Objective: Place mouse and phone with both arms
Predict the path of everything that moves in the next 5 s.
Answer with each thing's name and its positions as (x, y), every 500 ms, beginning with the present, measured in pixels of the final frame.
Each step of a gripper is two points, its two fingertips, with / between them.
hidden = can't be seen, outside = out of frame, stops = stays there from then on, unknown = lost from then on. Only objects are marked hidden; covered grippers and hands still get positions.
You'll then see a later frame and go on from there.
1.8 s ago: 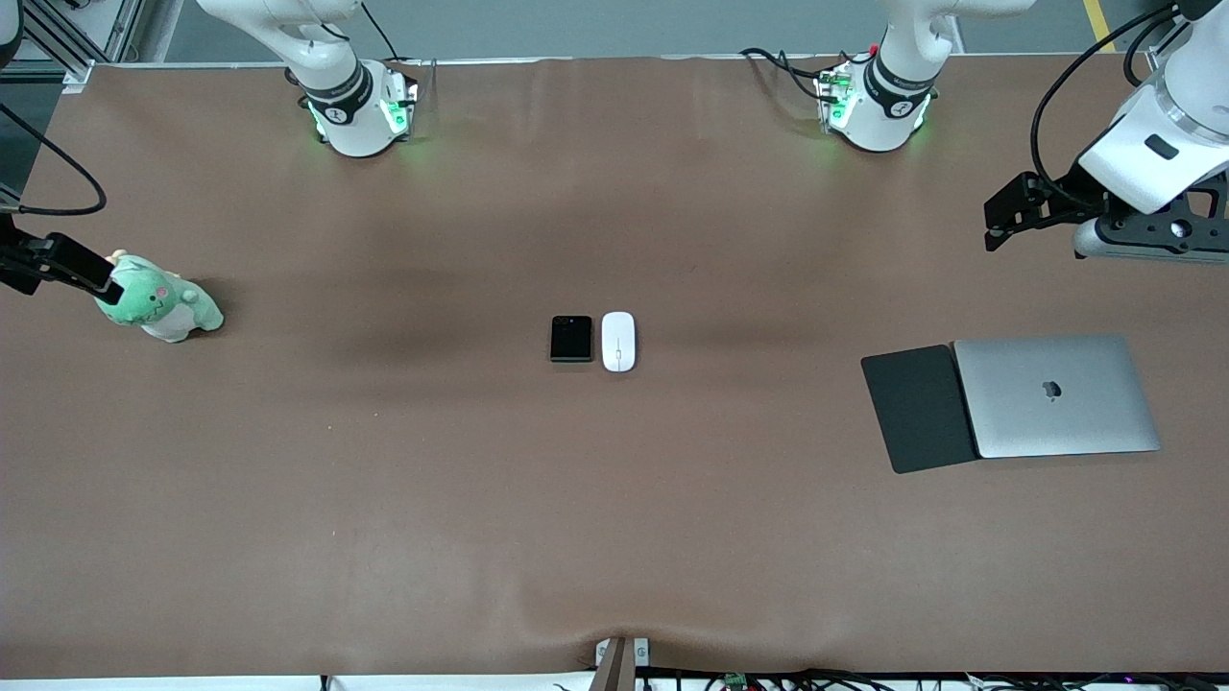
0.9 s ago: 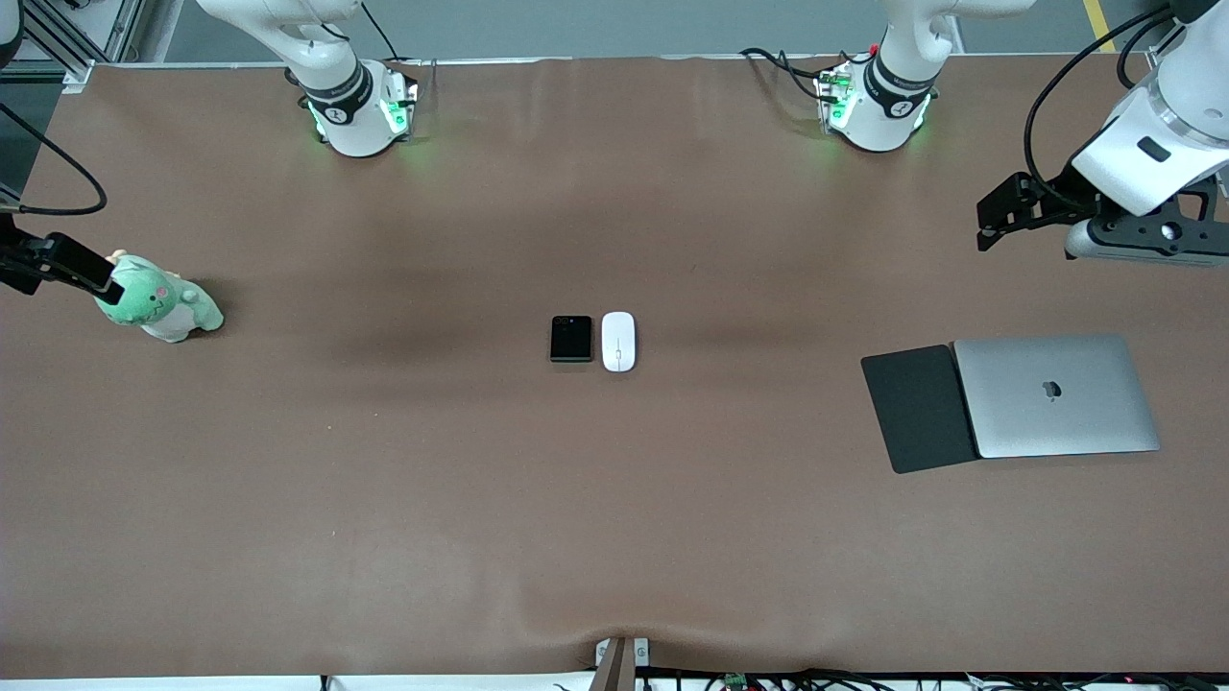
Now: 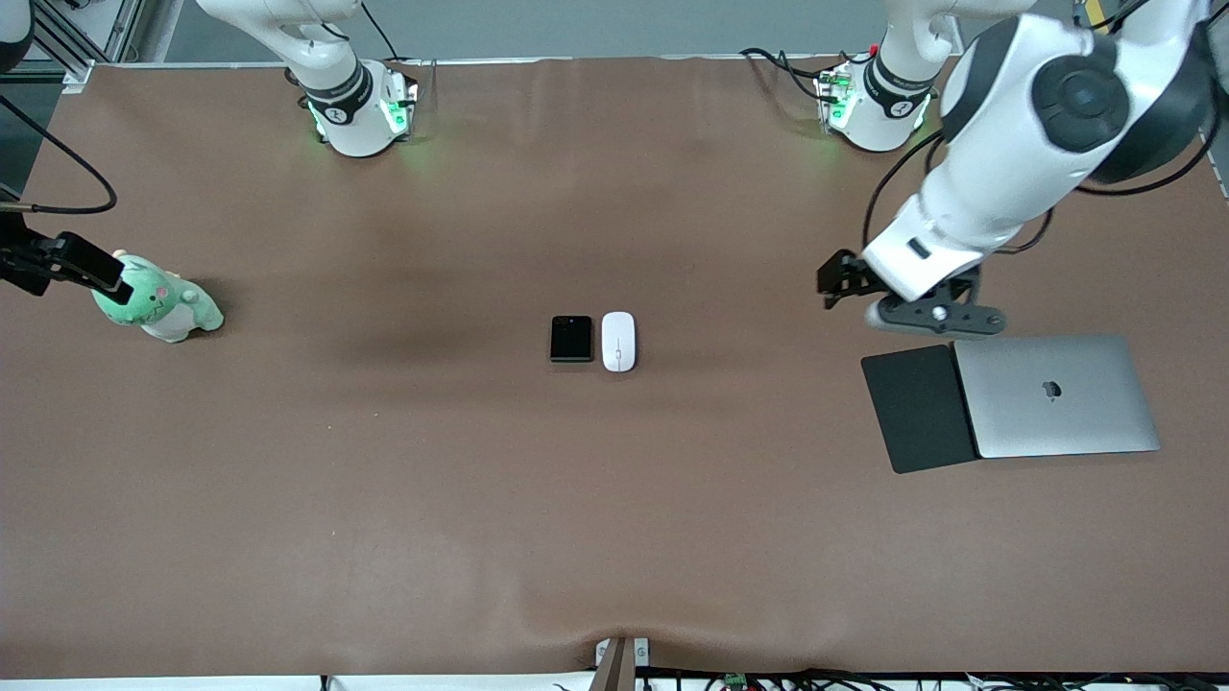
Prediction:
robot's left gripper: (829, 303)/(898, 311) (726, 330)/(787, 335) (672, 342)/(727, 344) (635, 337)/(686, 334) (614, 340)/(663, 336) (605, 346)/(654, 342) (595, 354)/(643, 348) (596, 356)/(644, 349) (598, 351)/(645, 343) (606, 349)/(639, 344) (625, 353)/(656, 346)

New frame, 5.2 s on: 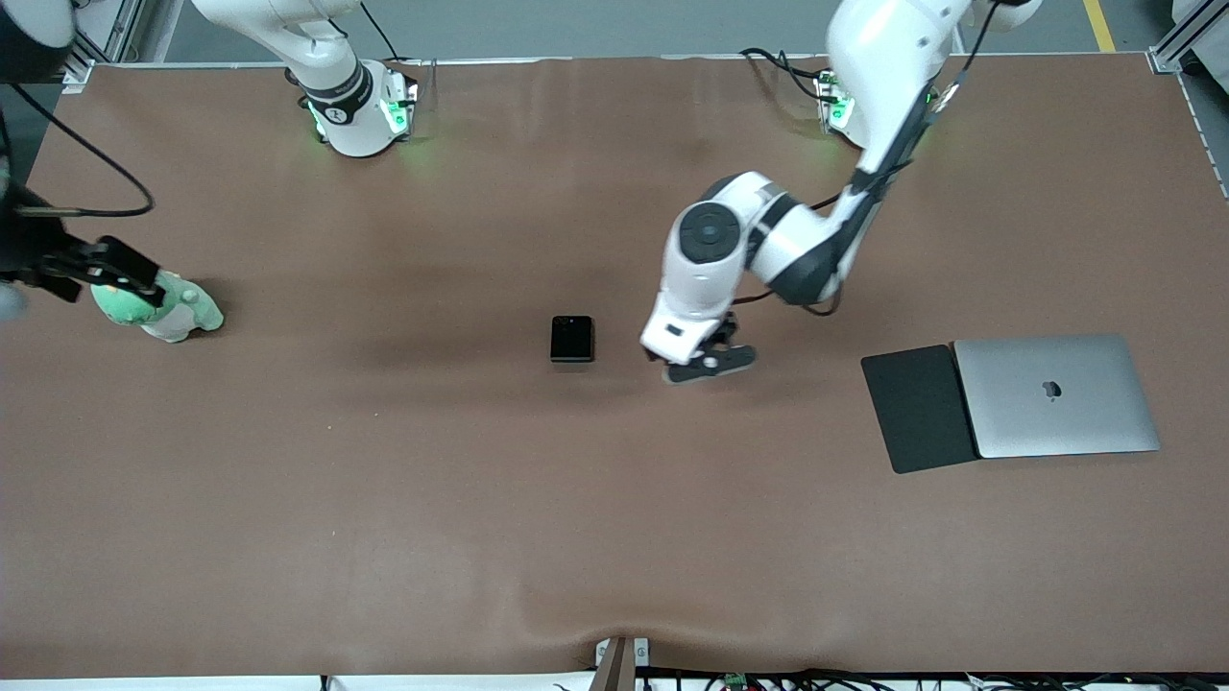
white computer mouse: hidden (816, 359) (877, 378) (910, 393) (917, 402) stops
small black phone: (570, 338) (570, 338) (570, 338) (570, 338) (570, 338) (570, 338) (570, 338) (570, 339) (543, 345) (415, 354) (287, 362)
robot's left gripper: (667, 359)/(699, 351) (778, 365)/(812, 358) (875, 391)/(910, 386) (894, 401)/(927, 397) (904, 411)/(936, 408) (910, 413)/(941, 410) (908, 412)/(954, 410) (926, 413)/(982, 412) (940, 379)/(1004, 381) (963, 331)/(1039, 338) (951, 276)/(1030, 286)
robot's right gripper: (82, 295)/(160, 300) (243, 314)/(316, 310) (409, 344)/(468, 335) (519, 333)/(570, 327) (540, 335)/(588, 330) (545, 334)/(592, 330) (548, 332)/(595, 329) (553, 334)/(594, 332) (530, 335)/(571, 337) (387, 343)/(435, 346) (240, 353)/(289, 356)

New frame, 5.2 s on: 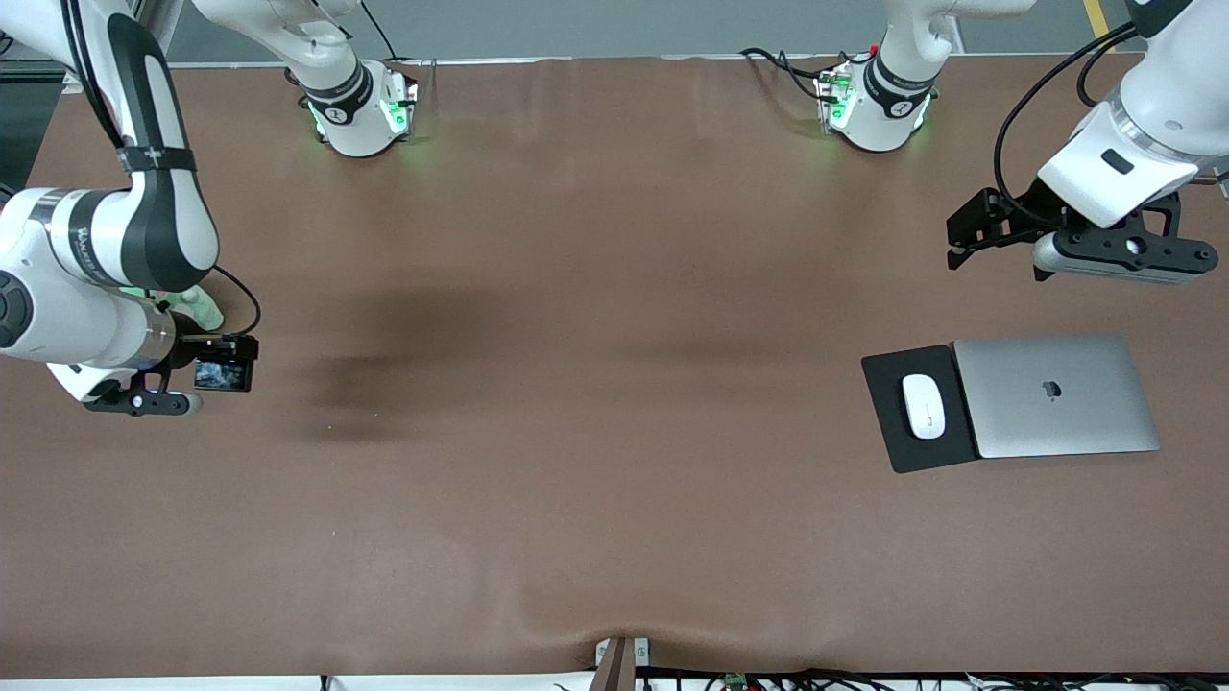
small black phone: (225, 367) (233, 357) (249, 341) (243, 330) (252, 325) (261, 320) stops
robot's right gripper: (204, 351)/(253, 353) (216, 346)/(259, 346) (230, 334)/(271, 333) (222, 324)/(261, 321) (233, 318)/(271, 316) (242, 313)/(280, 311) (244, 310)/(281, 308) (245, 310)/(282, 308) (241, 309)/(286, 307) (209, 315)/(258, 312) (155, 329)/(212, 324)

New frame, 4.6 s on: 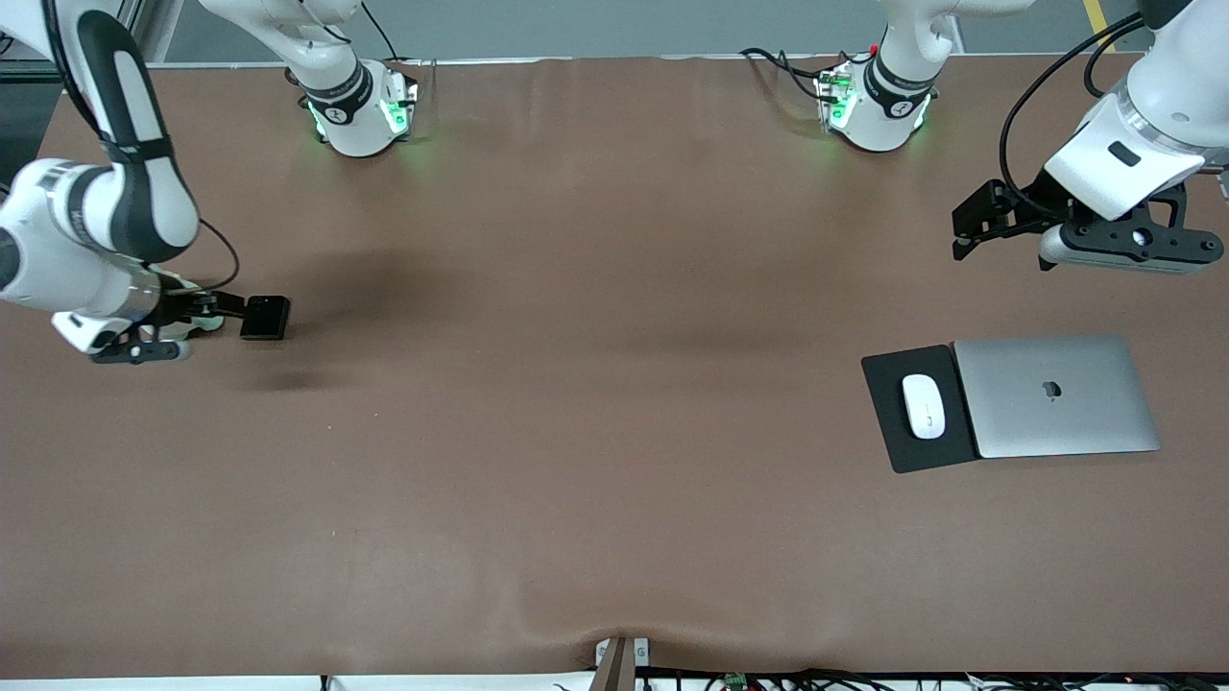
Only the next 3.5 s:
robot's left gripper: (958, 254)/(1037, 263) (959, 254)/(1038, 263) (963, 255)/(1043, 264) (966, 255)/(1046, 263) (967, 254)/(1046, 263) (969, 252)/(1050, 260) (975, 244)/(1057, 252) (983, 244)/(1064, 251)
robot's right gripper: (192, 317)/(243, 313) (144, 332)/(203, 326) (83, 338)/(154, 329) (26, 317)/(107, 308) (21, 287)/(105, 284) (42, 287)/(124, 286) (31, 290)/(113, 290) (34, 293)/(116, 293)

